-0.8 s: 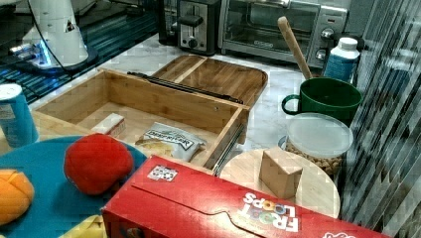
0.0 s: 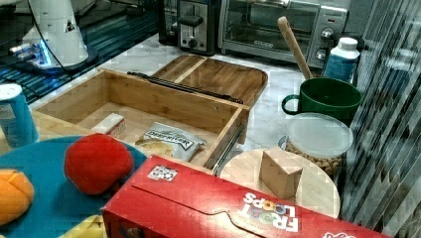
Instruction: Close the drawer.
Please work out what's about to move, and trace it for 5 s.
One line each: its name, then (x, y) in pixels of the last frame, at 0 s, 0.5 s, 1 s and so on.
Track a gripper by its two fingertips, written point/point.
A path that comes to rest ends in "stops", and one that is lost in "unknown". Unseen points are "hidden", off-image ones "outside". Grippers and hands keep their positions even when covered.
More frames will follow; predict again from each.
wooden drawer with black handle: (149, 121) (149, 121) (149, 121) (149, 121) (149, 121) (149, 121) (147, 123) (144, 125) (131, 135) (116, 148) (102, 161)
black robot gripper: outside outside outside (226, 22)/(229, 22) (213, 49)/(216, 49) (200, 76)/(203, 76) (195, 86)/(198, 87) (191, 93)/(195, 93) (180, 104)/(183, 104) (167, 116)/(170, 116) (154, 129)/(158, 130)

